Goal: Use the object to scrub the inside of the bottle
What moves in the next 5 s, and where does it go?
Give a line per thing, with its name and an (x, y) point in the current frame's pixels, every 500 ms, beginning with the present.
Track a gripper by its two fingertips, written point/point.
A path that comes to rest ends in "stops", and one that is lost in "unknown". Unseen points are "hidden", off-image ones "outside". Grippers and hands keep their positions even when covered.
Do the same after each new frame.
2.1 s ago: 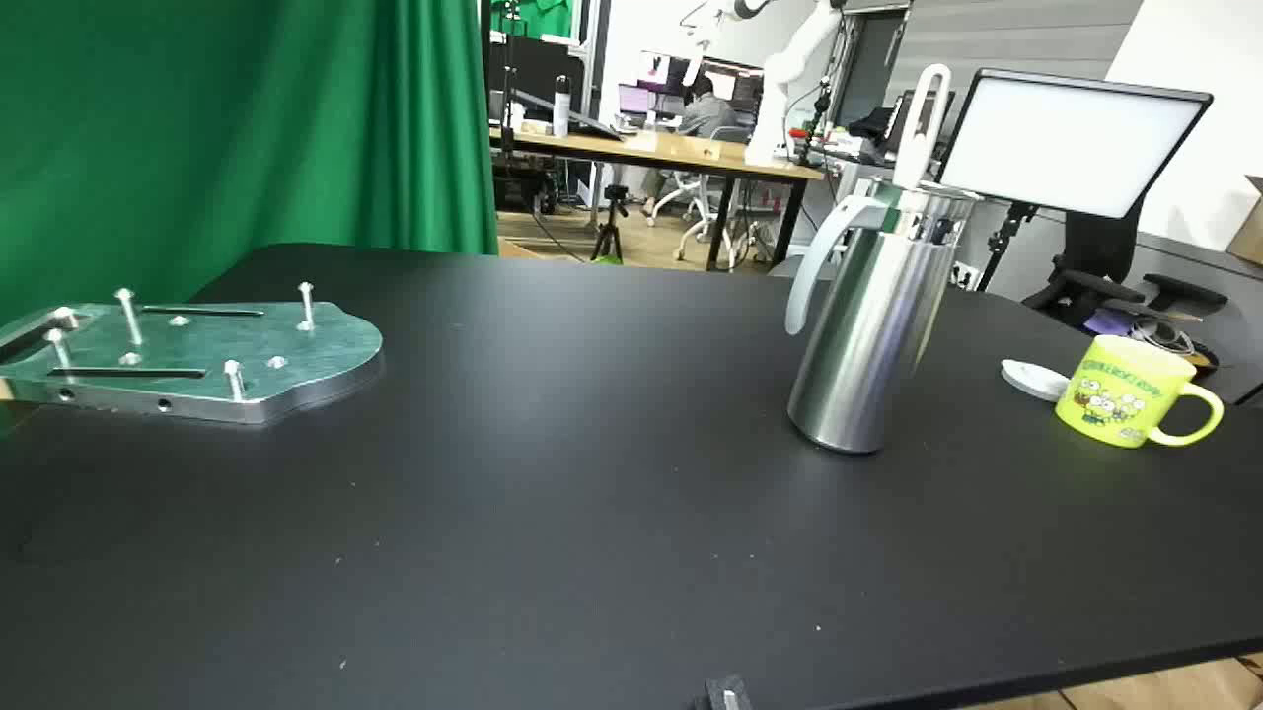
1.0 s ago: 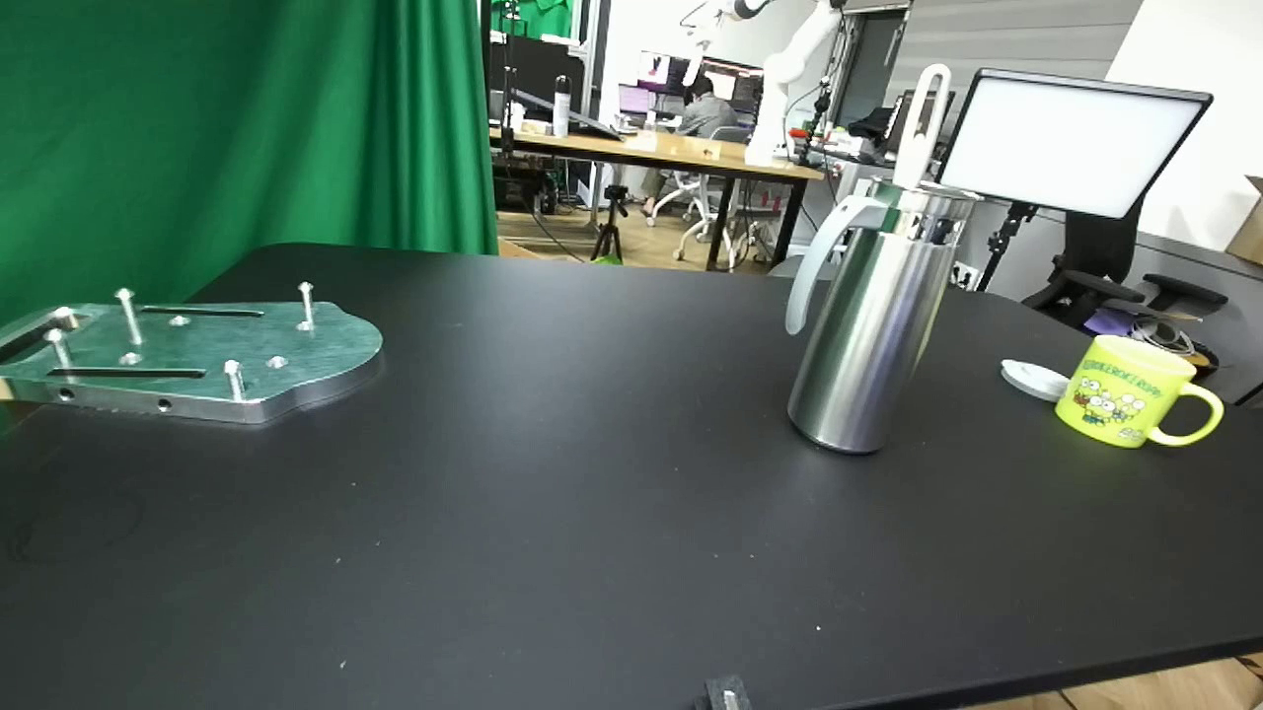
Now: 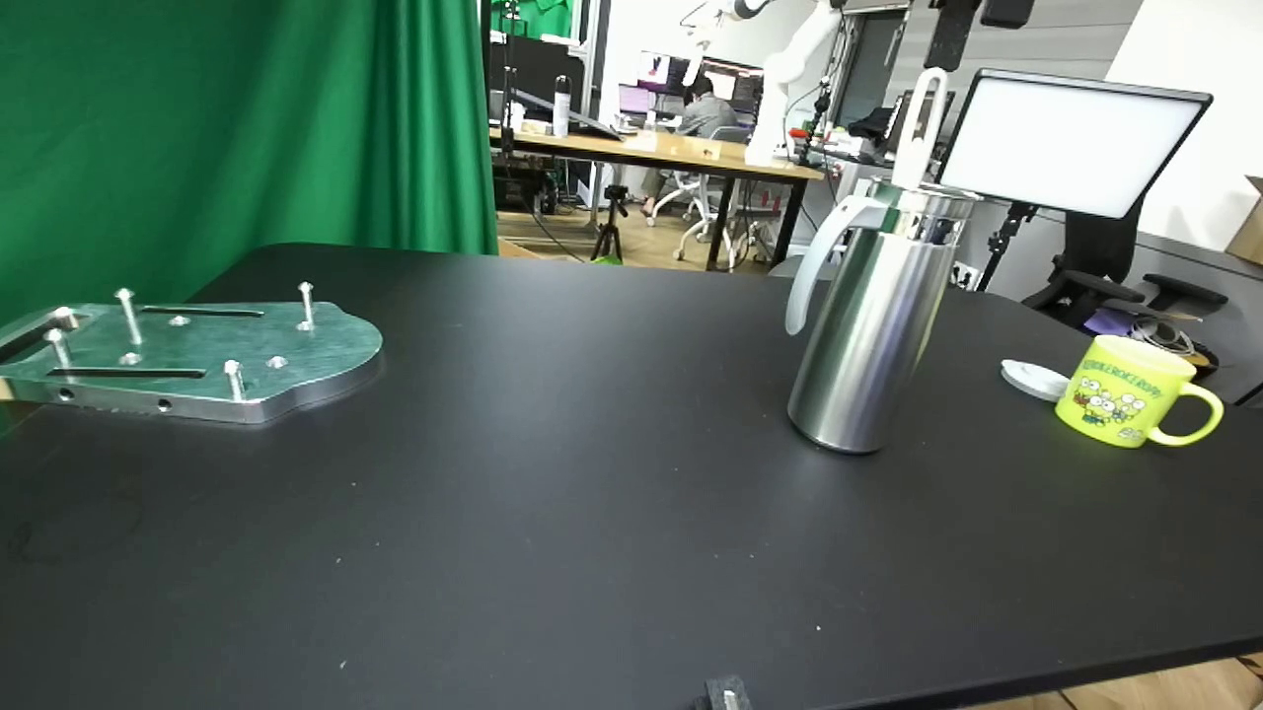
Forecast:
black robot gripper: (941, 67)/(1002, 26) (942, 65)/(1015, 18) (948, 69)/(1021, 29) (925, 71)/(986, 57) (915, 70)/(961, 75) (929, 59)/(987, 42) (952, 40)/(1010, 17) (942, 56)/(962, 64) (908, 97)/(949, 100) (914, 112)/(946, 114) (925, 124)/(945, 124)

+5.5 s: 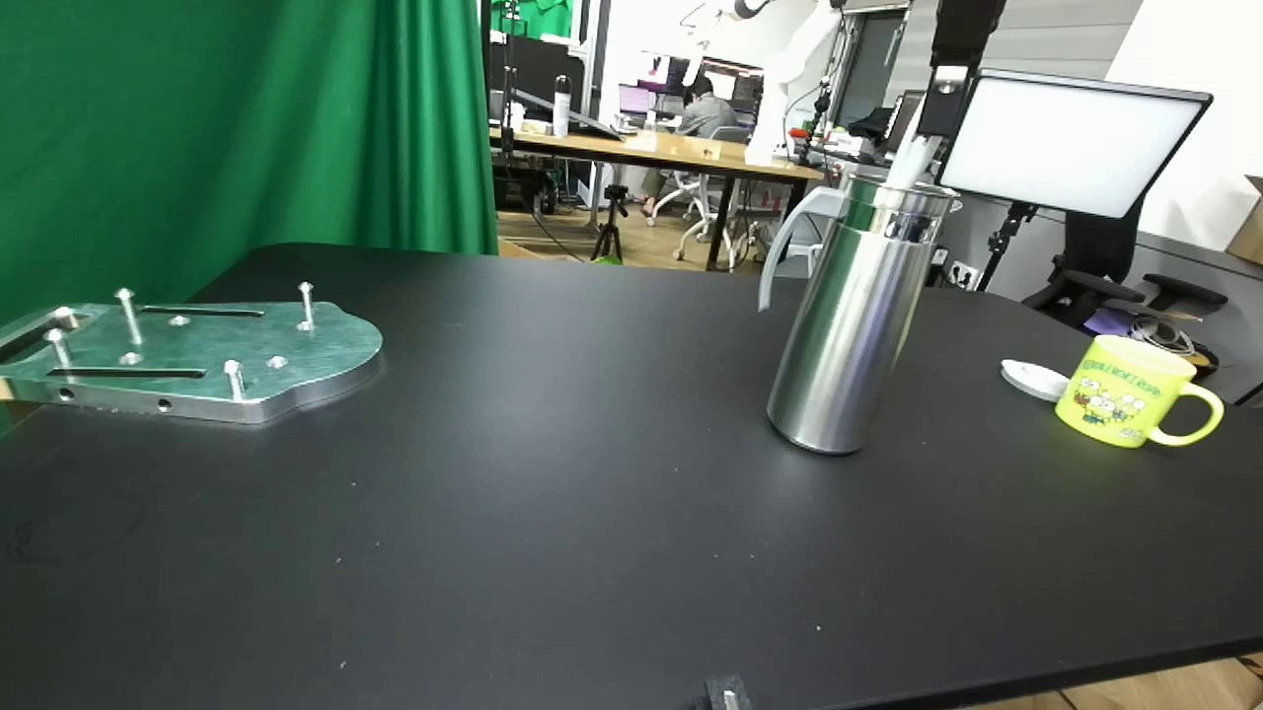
stainless steel bottle with handle: (856, 312) (856, 313) (857, 315) (860, 321) (866, 329) (874, 340) (879, 347) (872, 349) (880, 356) stops
white long-handled bottle brush: (880, 235) (902, 195) (938, 140) (967, 135) (957, 192) (938, 214) (925, 219) (930, 176) (926, 236) (919, 262) (941, 161)
black robot gripper: (935, 134)/(943, 134) (984, 65)/(990, 66) (1012, 24)/(1018, 26) outside (1089, 51)/(1073, 57) (1048, 76)/(1032, 81) (1018, 79)/(1003, 82) (1018, 20)/(1004, 21) (1004, 70)/(986, 73) (988, 99)/(968, 103) outside

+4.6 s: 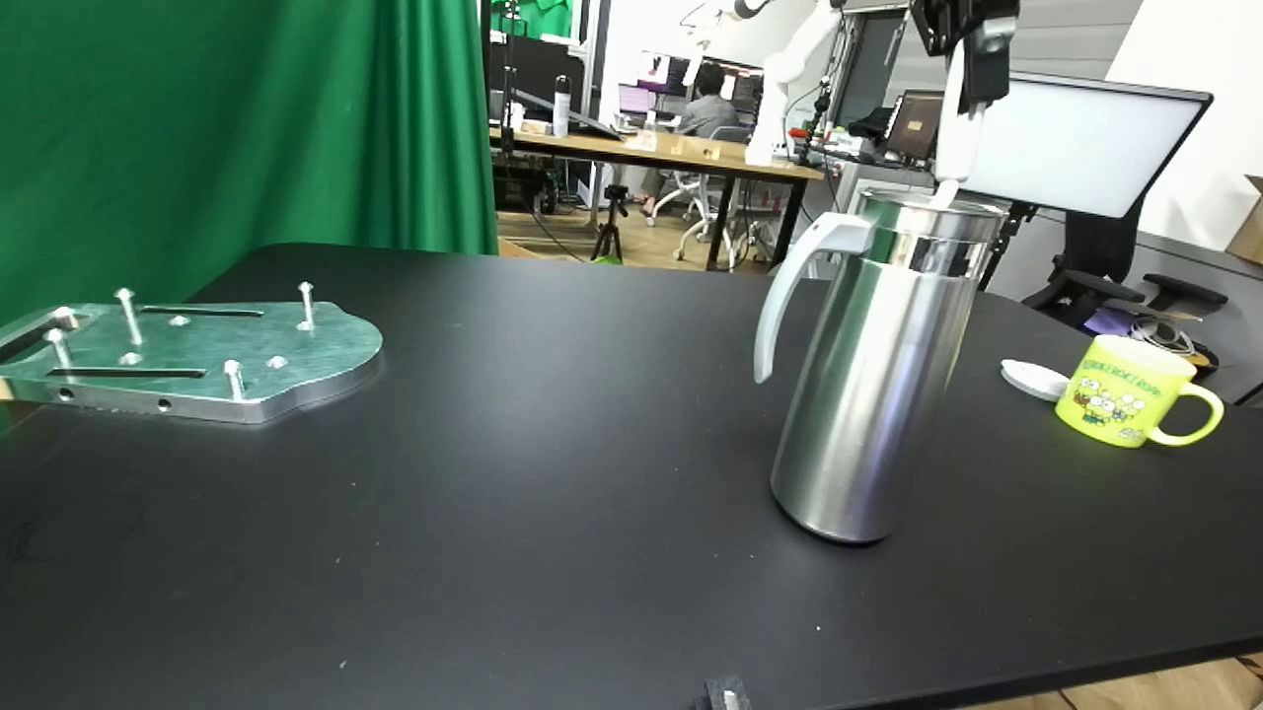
stainless steel bottle with handle: (880, 361) (888, 365) (892, 367) (927, 380) (926, 379) (928, 379) (940, 383) (947, 385) stops
white long-handled bottle brush: (918, 260) (947, 137) (953, 183) (963, 293) (962, 265) (966, 187) (980, 271) (984, 267) (983, 225) (995, 205) (997, 280)
black robot gripper: (985, 99)/(965, 103) outside (1066, 10)/(1044, 18) (1040, 114)/(1014, 118) (1044, 86)/(1021, 90) (1075, 2)/(1053, 9) (1072, 87)/(1049, 92) (1080, 81)/(1056, 86) (1097, 32)/(1074, 39) (1104, 23)/(1080, 25) (1095, 93)/(1072, 99)

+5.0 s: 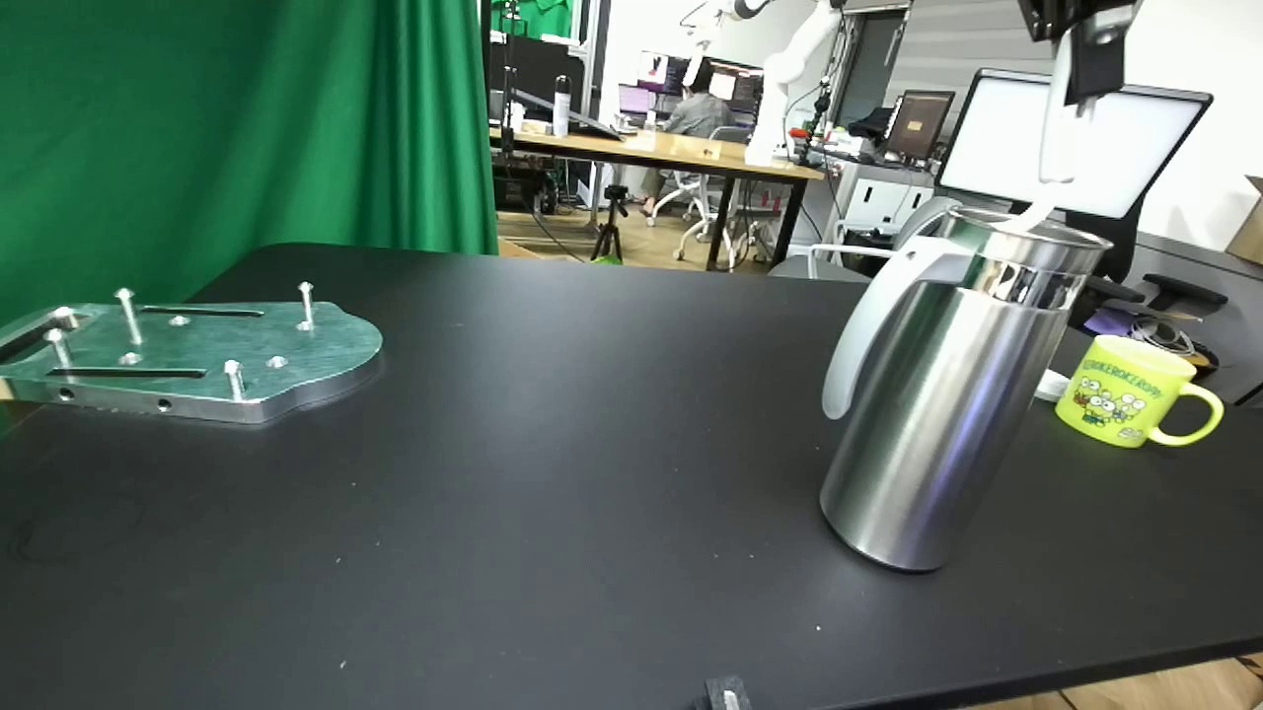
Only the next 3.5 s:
white long-handled bottle brush: (997, 280) (994, 286) (992, 256) (996, 277) (991, 314) (990, 235) (1049, 142) (1101, 95)
black robot gripper: (1095, 93)/(1072, 99) (1090, 98)/(1066, 104) (1096, 68)/(1072, 74) (1096, 87)/(1072, 93) (1074, 128)/(1050, 132) (1092, 46)/(1069, 53) outside outside

